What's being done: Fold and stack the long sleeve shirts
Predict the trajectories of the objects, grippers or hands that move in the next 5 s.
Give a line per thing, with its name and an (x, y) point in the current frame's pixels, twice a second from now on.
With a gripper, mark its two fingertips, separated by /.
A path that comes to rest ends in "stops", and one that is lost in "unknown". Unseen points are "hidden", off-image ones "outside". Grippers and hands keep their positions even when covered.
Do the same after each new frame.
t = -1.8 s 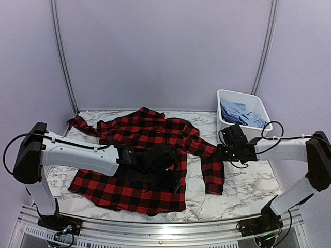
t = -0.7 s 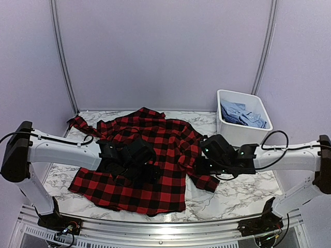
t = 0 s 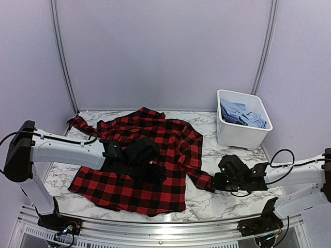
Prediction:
red and black plaid shirt: (142, 162) (142, 162) (142, 161) (141, 163) (141, 163) (141, 163) (141, 163) (141, 160) (142, 158) (142, 156) (142, 154)
robot's left gripper: (148, 175)/(166, 178) (165, 187)/(182, 194) (166, 190)/(181, 195) (153, 184)/(167, 187) (154, 185)/(167, 188) (154, 186)/(168, 189) (156, 186)/(169, 190) (173, 195)/(183, 198) (183, 203)/(192, 208) (182, 205)/(182, 205) (179, 199)/(179, 199)
robot's right gripper: (212, 181)/(220, 183) (215, 179)/(215, 179) (216, 151)/(216, 151) (187, 197)/(198, 191) (195, 200)/(206, 198) (194, 197)/(205, 196) (193, 196)/(193, 196) (211, 137)/(211, 137) (219, 101)/(219, 101) (219, 80)/(219, 80) (229, 66)/(229, 66)

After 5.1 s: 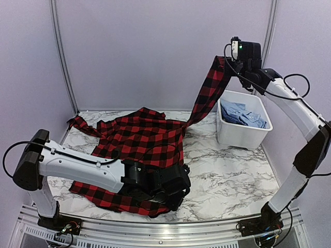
red and black plaid shirt: (142, 153) (142, 154) (141, 154) (140, 153) (138, 153) (136, 152) (135, 153) (134, 154) (134, 157) (133, 160) (133, 163)
robot's left gripper: (178, 199)/(178, 199) (174, 196)/(174, 196) (150, 195)/(150, 195) (142, 196)/(142, 196) (141, 196)/(141, 196) (139, 196)/(139, 196) (136, 198)/(136, 198) (132, 200)/(132, 200) (132, 200)/(132, 200) (126, 197)/(133, 198) (124, 179)/(134, 178)
robot's right gripper: (232, 63)/(232, 63) (229, 63)/(229, 63) (179, 83)/(179, 83) (160, 82)/(160, 82) (155, 69)/(155, 69) (145, 67)/(145, 67) (138, 68)/(138, 68) (136, 71)/(136, 71) (138, 87)/(138, 87) (145, 88)/(145, 88) (156, 138)/(156, 138)

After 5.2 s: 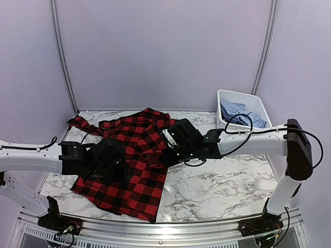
robot's left gripper: (123, 175)/(133, 174) (128, 173)/(139, 171) (131, 179)/(142, 176) (131, 180)/(142, 177) (131, 182)/(142, 180) (141, 178)/(146, 178) (146, 183)/(150, 183) (150, 185)/(154, 185) (150, 189)/(154, 190) (150, 191)/(154, 192) (156, 190)/(159, 191)
robot's right gripper: (161, 159)/(161, 159) (157, 172)/(157, 172) (155, 185)/(155, 185) (151, 192)/(151, 192) (150, 193)/(159, 192) (167, 137)/(167, 137) (162, 127)/(162, 127) (177, 123)/(180, 124) (177, 126)/(182, 128) (177, 123)/(177, 123) (175, 114)/(177, 115)

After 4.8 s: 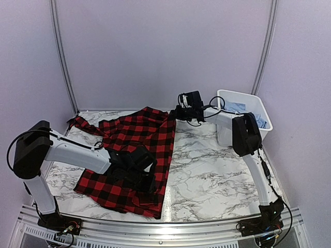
red and black plaid shirt: (133, 162) (134, 162) (134, 162) (134, 162) (142, 162) (149, 164) (154, 167) (156, 168) stops
robot's left gripper: (152, 190)/(156, 191) (158, 188)/(163, 188) (133, 161)/(139, 160) (107, 170)/(111, 170) (116, 175)/(120, 175) (137, 185)/(141, 184) (158, 153)/(164, 152) (161, 141)/(166, 140) (158, 152)/(163, 151) (159, 150)/(164, 149) (161, 151)/(165, 150)
robot's right gripper: (175, 115)/(175, 115) (175, 117)/(182, 118) (163, 126)/(169, 126) (157, 160)/(162, 159) (167, 158)/(173, 158) (189, 158)/(194, 158) (197, 161)/(204, 160) (177, 115)/(186, 114) (173, 113)/(182, 113) (172, 115)/(178, 115) (174, 107)/(174, 107)

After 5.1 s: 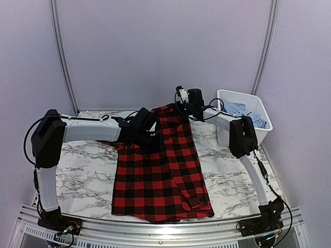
robot's left gripper: (161, 151)/(166, 150) (157, 153)/(162, 152) (138, 140)/(143, 139) (102, 127)/(108, 123) (82, 125)/(86, 121) (78, 134)/(82, 130) (81, 134)/(84, 131) (83, 130)/(83, 130) (108, 132)/(109, 131) (93, 141)/(102, 136) (85, 139)/(92, 133)
robot's right gripper: (174, 106)/(174, 106) (170, 106)/(179, 103) (174, 96)/(187, 95) (179, 124)/(193, 123) (174, 140)/(189, 137) (176, 144)/(191, 141) (176, 144)/(191, 141) (174, 147)/(189, 144) (175, 147)/(191, 143) stops

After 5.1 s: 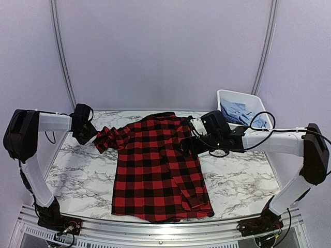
robot's left gripper: (87, 139)/(94, 134) (91, 145)/(98, 139) (95, 145)/(103, 140) (93, 144)/(101, 139) (98, 145)/(105, 141) (101, 145)/(101, 145) (100, 131)/(100, 131) (143, 147)/(143, 147) (152, 157)/(159, 160) (130, 150)/(140, 150) (119, 151)/(129, 151)
robot's right gripper: (176, 149)/(192, 144) (176, 149)/(192, 144) (175, 147)/(190, 142) (174, 148)/(190, 143) (174, 148)/(189, 144) (173, 149)/(188, 145) (173, 149)/(188, 144) (170, 148)/(185, 145) (170, 151)/(184, 150) (163, 160)/(176, 159) (165, 162)/(174, 161)

